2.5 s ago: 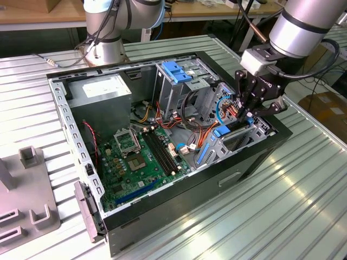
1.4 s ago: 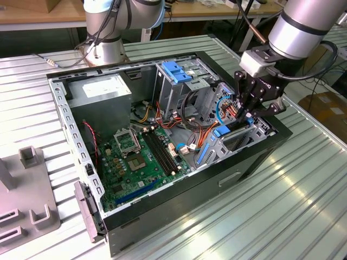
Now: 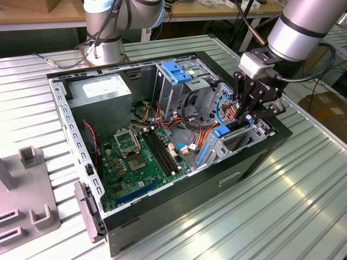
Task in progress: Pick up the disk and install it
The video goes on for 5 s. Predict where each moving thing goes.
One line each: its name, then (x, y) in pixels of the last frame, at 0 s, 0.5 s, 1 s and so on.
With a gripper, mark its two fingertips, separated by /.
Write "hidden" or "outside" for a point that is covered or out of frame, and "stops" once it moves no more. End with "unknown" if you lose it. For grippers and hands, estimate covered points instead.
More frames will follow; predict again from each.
gripper: (240, 117)/(242, 119) (241, 113)/(245, 117) (243, 115)/(243, 115) (243, 115)/(243, 115) (243, 115)/(243, 115) (243, 115)/(243, 115) (244, 113)/(244, 113) (246, 110)/(246, 110) stops

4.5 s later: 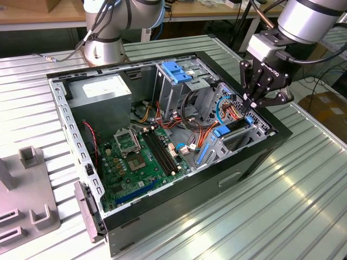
gripper: (247, 108)/(247, 109) (247, 108)/(247, 108) (249, 105)/(249, 105) (249, 105)/(249, 105) (249, 105)/(249, 105) (248, 104)/(249, 104) (248, 102)/(248, 102) (249, 99)/(249, 99) (244, 94)/(245, 94) (238, 89)/(238, 89) (237, 90)/(237, 90)

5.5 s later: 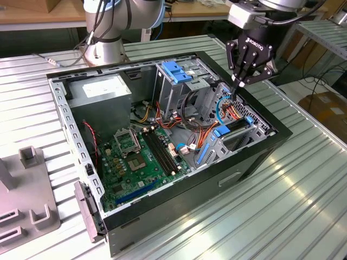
gripper: (236, 91)/(236, 91) (235, 91)/(237, 93) (233, 91)/(239, 96) (230, 92)/(237, 97) (229, 92)/(236, 97) (231, 95)/(232, 95) (231, 95)/(232, 95) (229, 95)/(233, 99) (229, 97)/(231, 99) (230, 98)/(232, 100) (231, 101)/(233, 103)

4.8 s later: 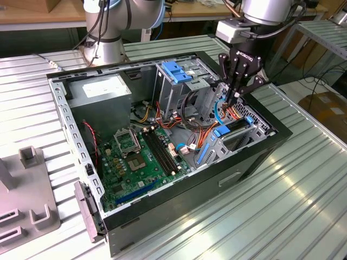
gripper: (231, 100)/(233, 101) (230, 103)/(232, 105) (230, 106)/(232, 107) (231, 109)/(233, 111) (232, 110)/(234, 111) (232, 110)/(234, 112) (232, 110)/(234, 112) (234, 112)/(236, 114) (235, 114)/(237, 115) (235, 115)/(237, 116) (236, 116)/(238, 118)

